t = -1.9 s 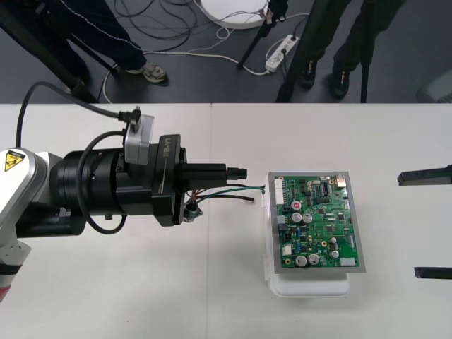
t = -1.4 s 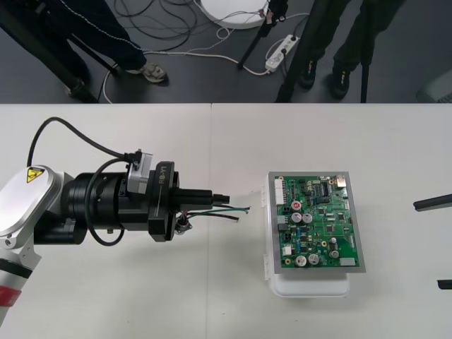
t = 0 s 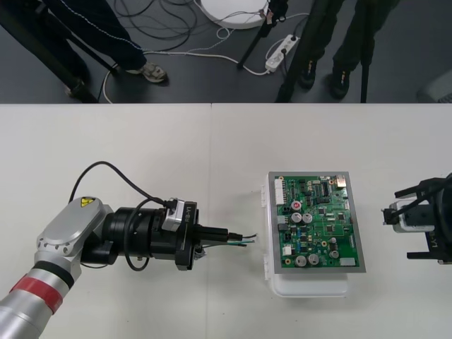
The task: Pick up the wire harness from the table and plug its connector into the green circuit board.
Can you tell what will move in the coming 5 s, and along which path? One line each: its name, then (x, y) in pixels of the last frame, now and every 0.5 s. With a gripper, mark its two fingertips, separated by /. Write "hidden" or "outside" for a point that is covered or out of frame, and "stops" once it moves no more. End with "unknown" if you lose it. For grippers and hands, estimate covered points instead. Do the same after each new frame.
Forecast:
wire harness with black connector: (222, 244) (231, 238) (232, 234) (234, 232) (237, 230) (239, 232) stops
left gripper: (227, 232)/(227, 239) (243, 226)/(242, 233) (248, 222)/(248, 228) (252, 220)/(252, 227) (256, 220)/(256, 227) (260, 223)/(260, 230) stops
right gripper: (395, 195)/(408, 256) (377, 188)/(386, 245) (367, 188)/(376, 241) (358, 194)/(366, 245) (349, 201)/(355, 250) stops

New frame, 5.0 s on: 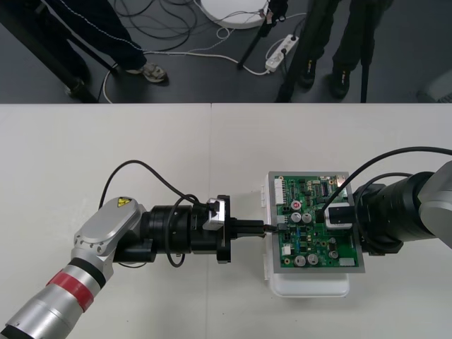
wire harness with black connector: (240, 233) (239, 231) (240, 232) (240, 232) (240, 232) (241, 232) (241, 232) (238, 232) (235, 232) (232, 232) (219, 230)
left gripper: (263, 223)/(263, 230) (261, 220)/(261, 227) (262, 222)/(262, 229) (263, 222)/(263, 229) (263, 221)/(263, 228) (263, 222)/(263, 229) (263, 222)/(263, 229) (258, 222)/(258, 229) (252, 221)/(252, 228) (245, 221)/(245, 228) (227, 218)/(227, 225)

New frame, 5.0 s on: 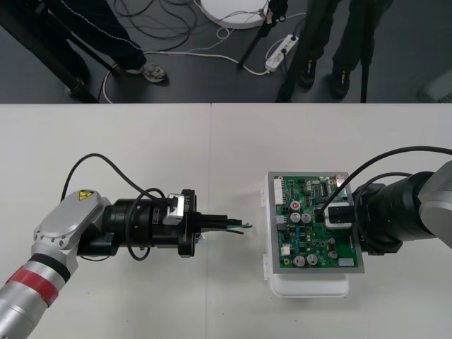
wire harness with black connector: (219, 230) (222, 231) (227, 232) (232, 231) (234, 231) (238, 232) (242, 232) (243, 232) (242, 232) (240, 231) (238, 230)
left gripper: (227, 218)/(227, 225) (230, 220)/(230, 227) (237, 222)/(236, 229) (242, 220)/(242, 227) (249, 221)/(249, 228) (255, 223)/(255, 230) (260, 224)/(260, 231) (263, 223)/(263, 230) (262, 223)/(262, 230) (258, 223)/(258, 230) (255, 223)/(255, 230)

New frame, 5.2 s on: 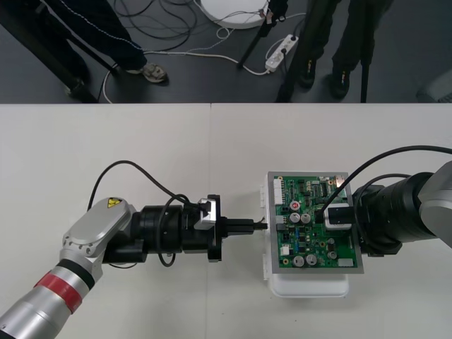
wire harness with black connector: (237, 230) (224, 228) (218, 228) (221, 229) (228, 230) (236, 231) (240, 231) (243, 231) (246, 231) stops
left gripper: (254, 222)/(254, 230) (236, 219)/(236, 226) (228, 217)/(228, 224) (231, 219)/(231, 226) (240, 221)/(240, 228) (251, 224)/(251, 231) (257, 225)/(257, 232) (260, 225)/(260, 232) (263, 225)/(263, 232) stops
right gripper: (347, 201)/(353, 250) (349, 198)/(355, 248) (362, 188)/(369, 240) (374, 180)/(381, 233) (373, 183)/(380, 236) (366, 190)/(373, 244) (361, 195)/(367, 248) (356, 197)/(363, 250) (352, 199)/(358, 252) stops

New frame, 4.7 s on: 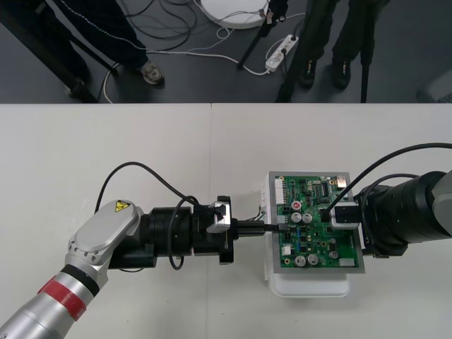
left gripper: (264, 224)/(264, 231) (264, 223)/(264, 230) (267, 224)/(267, 231) (269, 224)/(269, 231) (268, 219)/(270, 234) (263, 208)/(267, 243) (232, 194)/(241, 245) (196, 190)/(204, 242) (167, 191)/(168, 250) (141, 190)/(138, 252) (119, 186)/(111, 251)
right gripper: (350, 200)/(356, 252) (349, 200)/(355, 251) (348, 200)/(355, 251) (348, 200)/(355, 251) (349, 199)/(355, 251) (349, 198)/(355, 250) (353, 193)/(360, 246) (377, 185)/(385, 240) (419, 179)/(428, 238) (439, 177)/(447, 241) (444, 176)/(449, 245)

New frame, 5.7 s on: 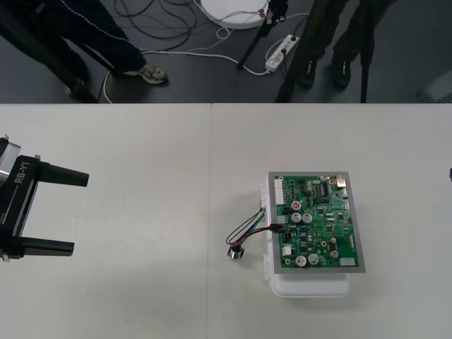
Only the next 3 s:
left gripper: (88, 180)/(73, 249) (81, 187)/(64, 257) (77, 193)/(58, 262) stops
right gripper: (451, 174)/(451, 251) outside (436, 164)/(451, 239) (419, 180)/(441, 252) (414, 188)/(439, 259) stops

